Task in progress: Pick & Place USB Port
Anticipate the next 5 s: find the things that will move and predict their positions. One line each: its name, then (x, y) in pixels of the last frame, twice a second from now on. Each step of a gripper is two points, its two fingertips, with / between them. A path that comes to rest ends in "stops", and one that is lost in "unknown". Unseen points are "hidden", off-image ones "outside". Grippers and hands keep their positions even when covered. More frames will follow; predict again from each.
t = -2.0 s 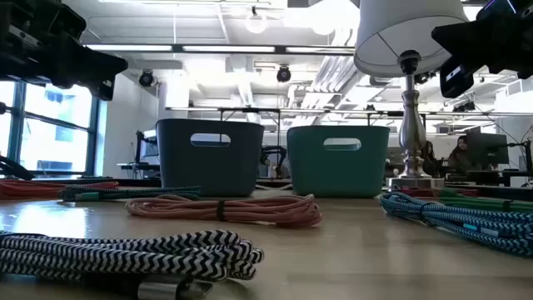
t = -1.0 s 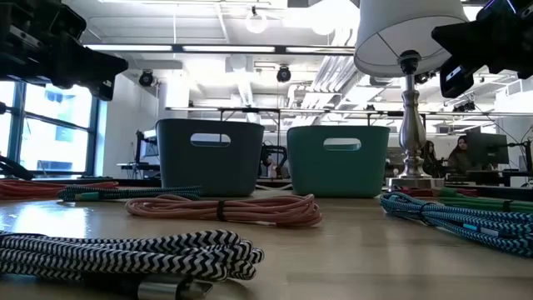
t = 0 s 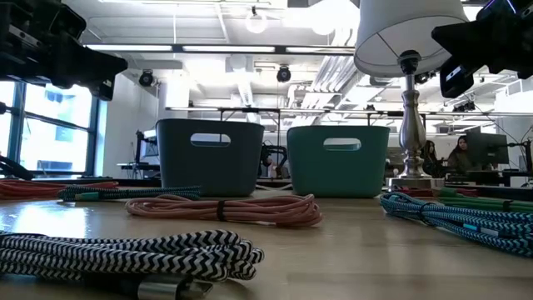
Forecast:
robot's left gripper: (125, 70)/(125, 70) (125, 70)/(125, 70) (125, 70)/(125, 70) (126, 70)/(126, 70) (132, 77)/(132, 77) (133, 50)/(133, 50) (132, 48)/(132, 48) (131, 57)/(131, 57) (128, 61)/(128, 61) (121, 55)/(121, 55) (120, 55)/(120, 55)
robot's right gripper: (435, 31)/(434, 31) (435, 31)/(434, 31) (435, 31)/(434, 31) (434, 30)/(434, 31) (428, 37)/(428, 38) (427, 15)/(427, 15) (426, 43)/(426, 43) (458, 80)/(457, 80) (477, 128)/(465, 125) (459, 154)/(444, 148) (452, 167)/(437, 162)

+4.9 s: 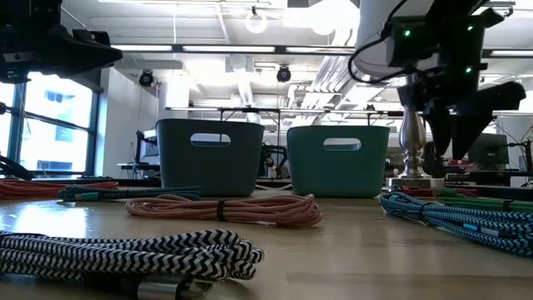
dark red coiled cable: (437, 193) (437, 193) (437, 193) (437, 193) (437, 193) (437, 193) (437, 193) (437, 193) (439, 170) (441, 148) (433, 110)
robot's left gripper: (120, 55)/(120, 55) (119, 64)/(119, 64) (118, 65)/(118, 65) (118, 65)/(118, 65) (119, 65)/(119, 65) (118, 67)/(118, 67) (116, 73)/(116, 73) (116, 73)/(116, 73) (114, 72)/(114, 72) (114, 71)/(114, 71) (122, 37)/(122, 37)
robot's right gripper: (455, 161)/(440, 157) (457, 173)/(441, 167) (482, 172)/(459, 168) (485, 184)/(462, 175) (464, 188)/(444, 178) (459, 190)/(441, 181) (456, 193)/(439, 186) (455, 199)/(440, 192) (455, 200)/(453, 199) (474, 187)/(473, 187) (443, 118)/(441, 117)

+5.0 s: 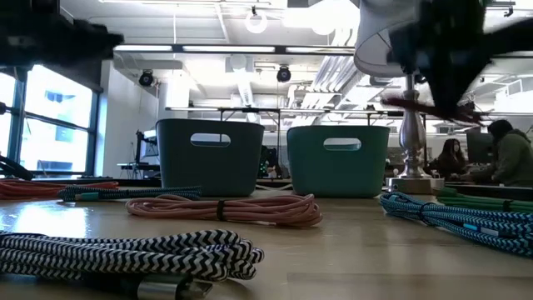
dark red coiled cable: (433, 110) (364, 40) (339, 26) (282, 5) (269, 7) (264, 8) (263, 9) (257, 14) (248, 22) (221, 50) (206, 92)
robot's left gripper: (122, 37)/(122, 37) outside outside outside outside outside outside outside outside (238, 13)/(238, 13) (224, 79)/(224, 79)
robot's right gripper: (443, 118)/(441, 117) (366, 53)/(365, 53) (340, 34)/(340, 33) outside outside outside outside outside (261, 1)/outside (306, 41)/(307, 32) (316, 55)/(316, 47)

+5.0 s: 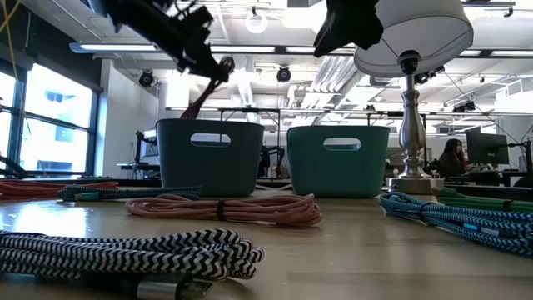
dark red coiled cable: (206, 92) (215, 109) hidden hidden hidden hidden hidden hidden hidden hidden hidden
green coiled cable: (493, 203) (493, 203) (493, 203) (493, 203) (493, 203) (493, 203) (493, 203) (493, 203) (485, 203) (412, 103) (363, 60)
robot's left gripper: (224, 79)/(224, 79) (227, 103)/(228, 103) (221, 109)/(224, 108) outside (241, 3)/outside (234, 18)/(222, 7) (228, 25)/(214, 12) (222, 33)/(207, 21) (218, 50)/(205, 38) (222, 53)/(210, 45) (223, 53)/(209, 48)
robot's right gripper: (316, 55)/(316, 47) (323, 61)/(323, 52) (323, 61)/(323, 53) (389, 33)/(384, 38) (475, 43)/(471, 52) (496, 91)/(486, 95) (501, 138)/(492, 129) outside (517, 232)/(516, 231) (424, 121)/(424, 121) (366, 47)/(366, 47)

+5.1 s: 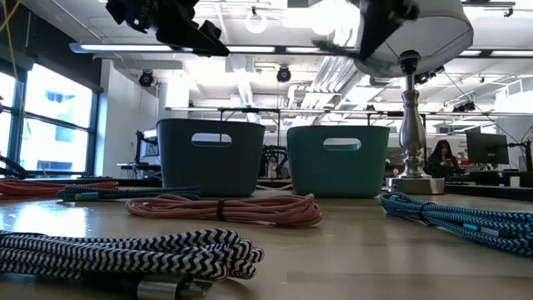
orange-red coiled cable: (53, 189) (53, 189) (53, 189) (53, 189) (53, 189) (53, 189) (53, 189) (53, 189) (57, 187) (68, 182) (89, 120)
robot's left gripper: (222, 52)/(209, 46) (220, 41)/(206, 37) (193, 20)/(177, 15) (114, 43)/(99, 37) (65, 107)/(47, 97) (70, 144)/(61, 139) (64, 160)/(61, 157) (69, 174)/(67, 173) (75, 186)/(70, 187) (78, 185)/(76, 186) (91, 128)/(90, 128)
robot's right gripper: (362, 60)/(362, 60) (344, 112)/(346, 112) (327, 79)/(332, 80) (329, 28)/(328, 35) (343, 33)/(339, 38) (348, 27)/(341, 34) (355, 22)/(347, 29) (360, 27)/(352, 35) (361, 38)/(352, 44) (364, 63)/(352, 66) (363, 36)/(349, 38)

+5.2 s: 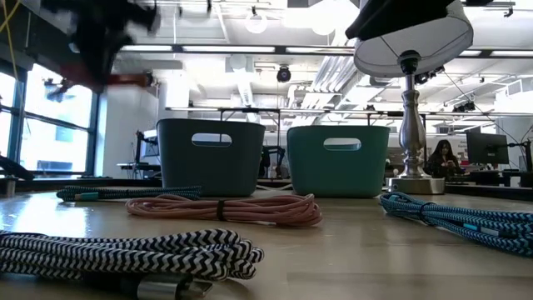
orange-red coiled cable: (100, 79) (154, 3) (197, 4) (240, 6) (249, 10) (249, 14) (252, 20) (263, 30) (288, 52) (313, 75) (332, 93)
robot's left gripper: (104, 83)/(103, 82) outside outside outside outside outside outside outside (227, 33)/(221, 35) (210, 47)/(202, 48) (207, 47)/(198, 50)
robot's right gripper: (357, 36)/(347, 35) outside outside outside outside outside outside outside (296, 9)/(297, 8) (299, 53)/(300, 52) (309, 83)/(315, 79)

